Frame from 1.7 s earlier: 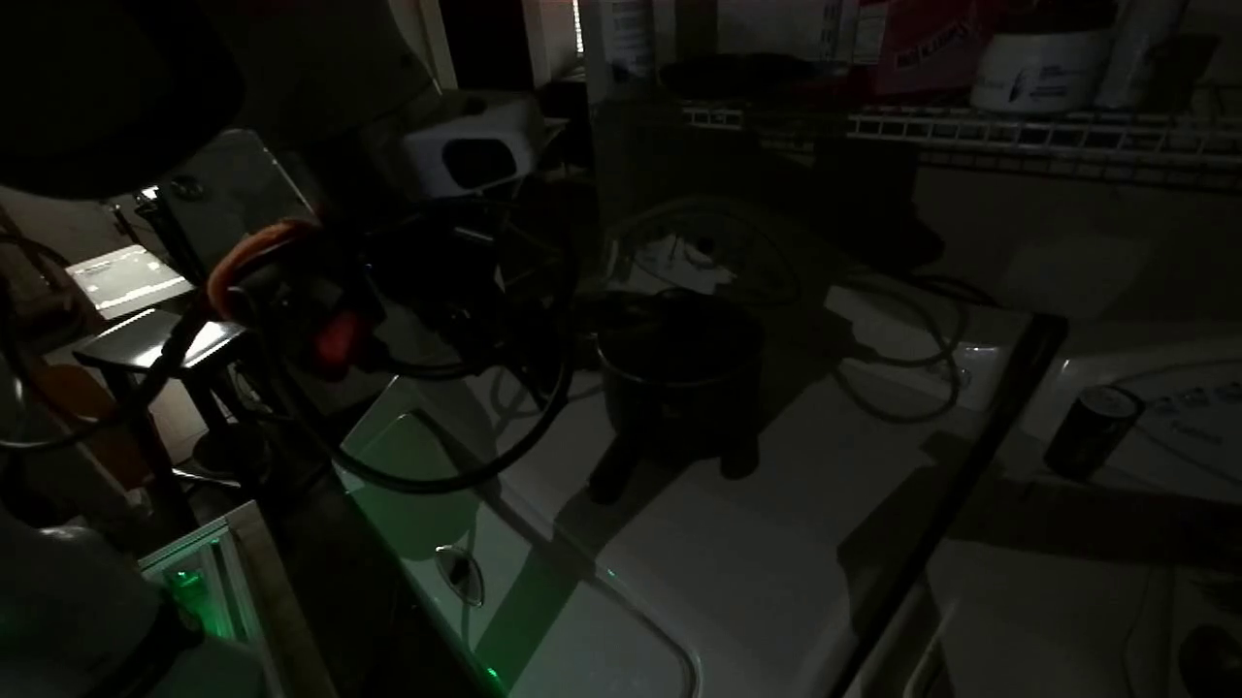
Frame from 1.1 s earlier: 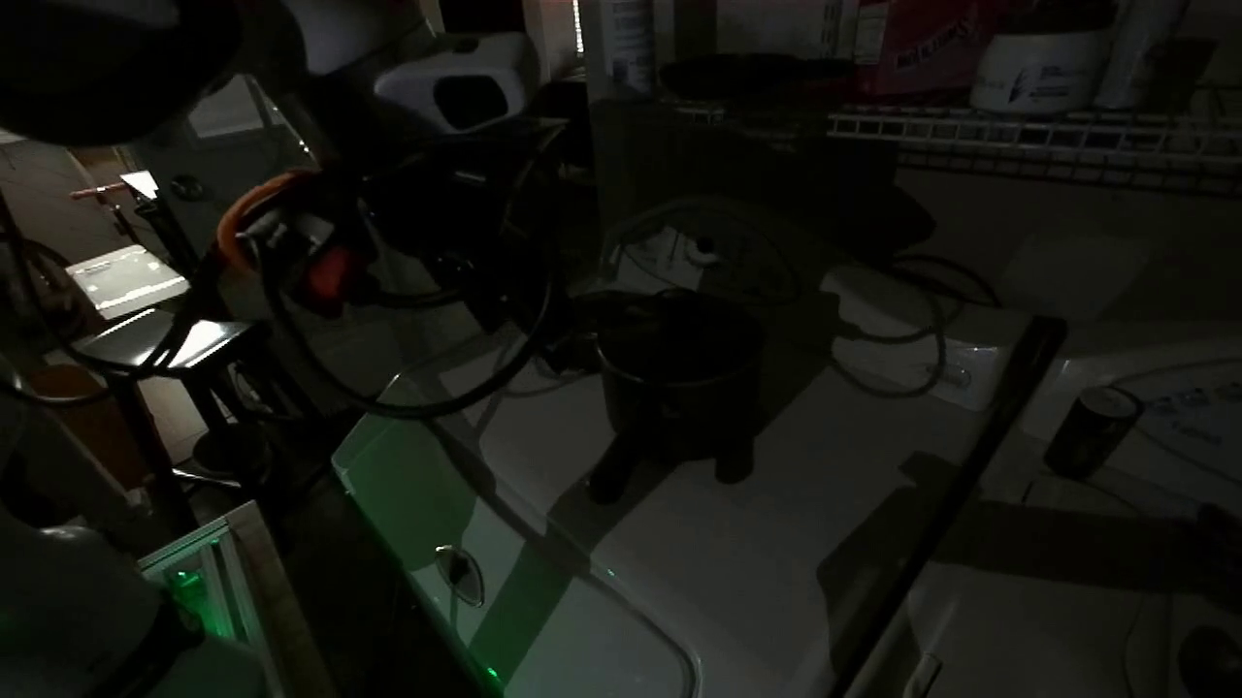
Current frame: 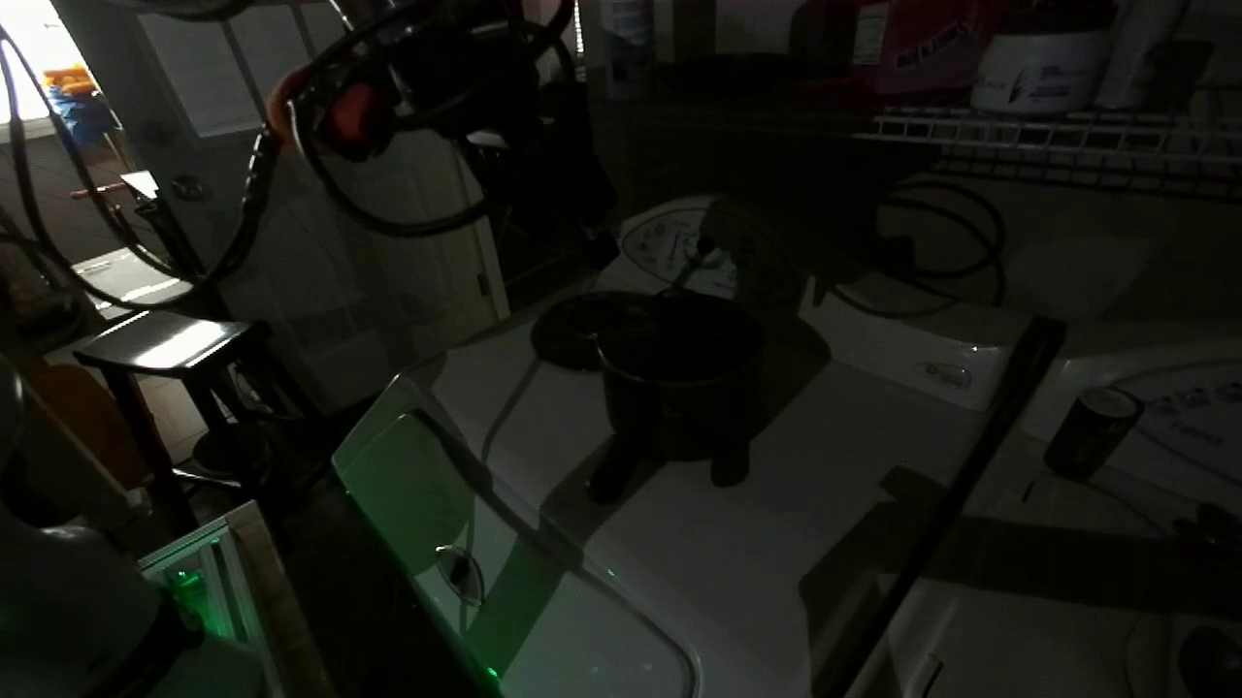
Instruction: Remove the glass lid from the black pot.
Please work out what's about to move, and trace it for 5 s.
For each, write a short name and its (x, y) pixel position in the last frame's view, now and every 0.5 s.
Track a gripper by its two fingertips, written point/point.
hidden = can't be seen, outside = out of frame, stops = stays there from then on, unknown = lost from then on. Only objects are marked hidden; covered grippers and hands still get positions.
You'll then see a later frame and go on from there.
gripper: (608, 260)/(549, 238) (623, 243)/(565, 224) (641, 219)/(583, 205) (652, 214)/(595, 201) (669, 217)/(612, 205) (683, 231)/(623, 216) (692, 257)/(629, 240) (667, 288)/(610, 270) (676, 297)/(620, 280) (688, 292)/(631, 275) (697, 290)/(639, 273)

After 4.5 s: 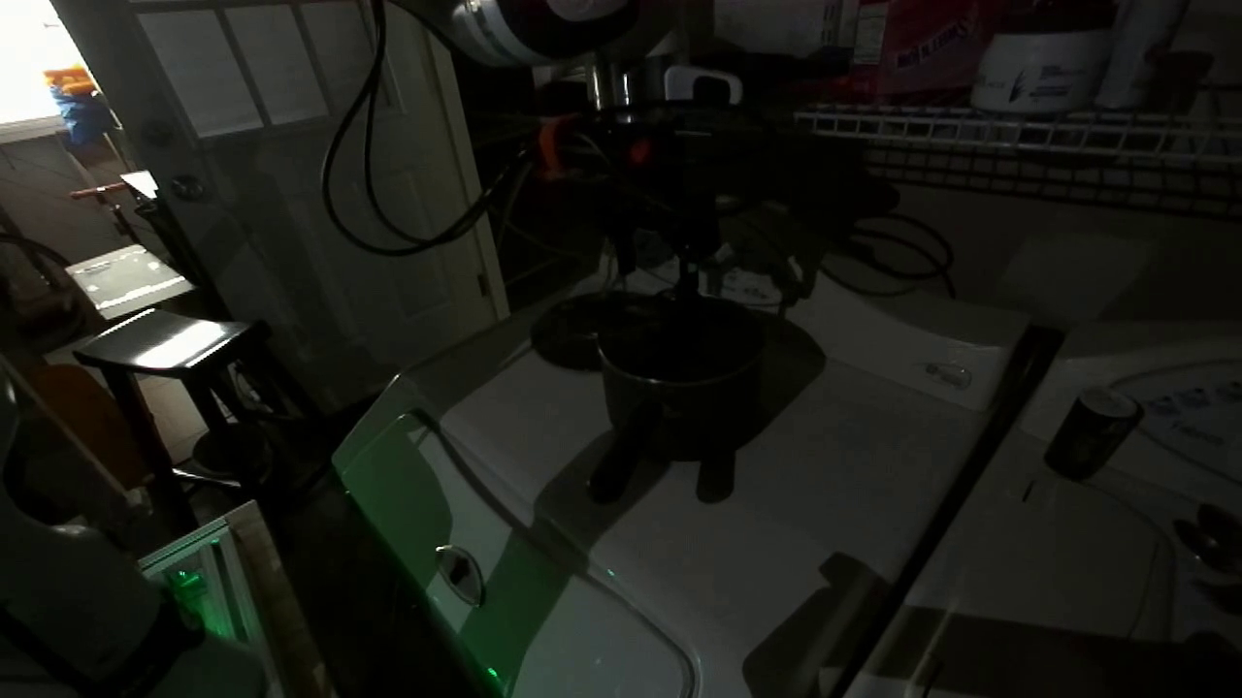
glass lid with black knob: (679, 337) (679, 337) (679, 337) (679, 337) (679, 337) (679, 337) (679, 337) (683, 333) (687, 327) (691, 322) (734, 344)
gripper: (689, 292)/(631, 275) (697, 290)/(639, 273) (697, 290)/(639, 273) (697, 294)/(638, 277) (699, 306)/(640, 290) (702, 314)/(644, 296) (706, 317)/(649, 299) (697, 322)/(659, 309) (695, 322)/(660, 309) (707, 305)/(671, 293) (719, 286)/(683, 275)

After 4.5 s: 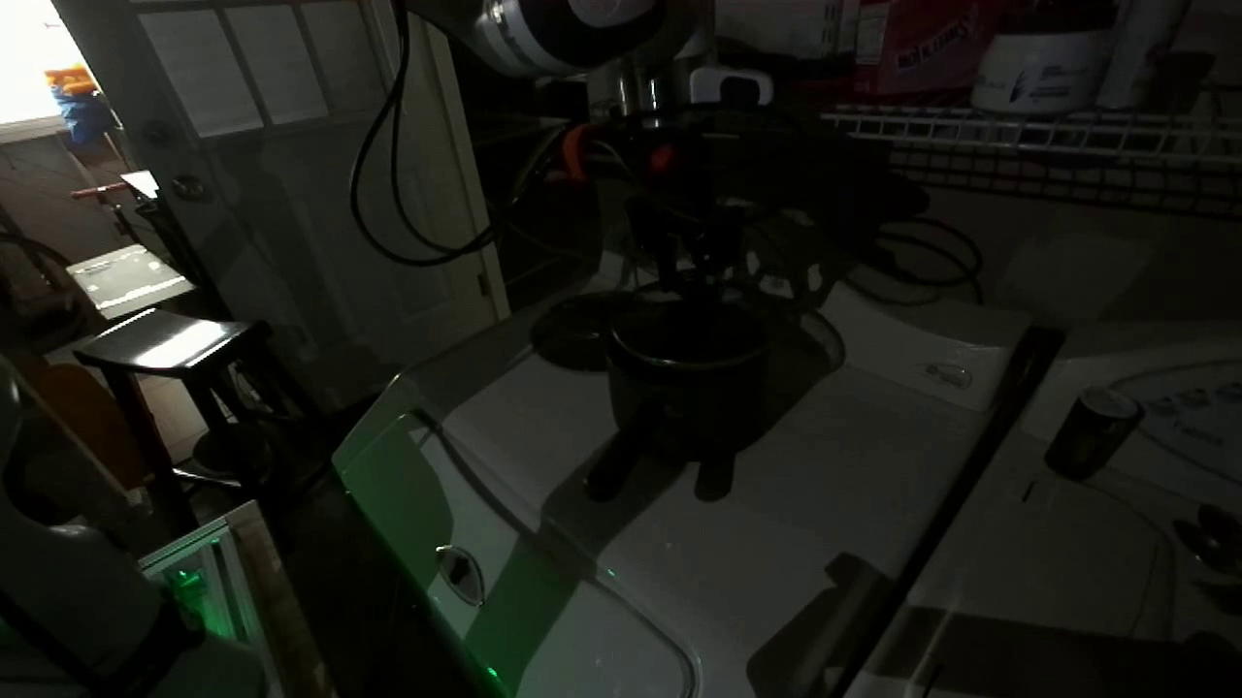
glass lid with black knob: (691, 322) (737, 346) (783, 369) (828, 396) (835, 455) (819, 492) (798, 515) (774, 532) (756, 548) stops
gripper: (709, 302)/(673, 291) (720, 286)/(684, 275) (781, 325)/(743, 307) (837, 369)/(796, 343) (845, 433)/(806, 401) (828, 472)/(792, 437) (805, 503)/(774, 464) (777, 523)/(750, 481) (758, 542)/(734, 498) (751, 550)/(727, 505) (786, 525)/(744, 459)

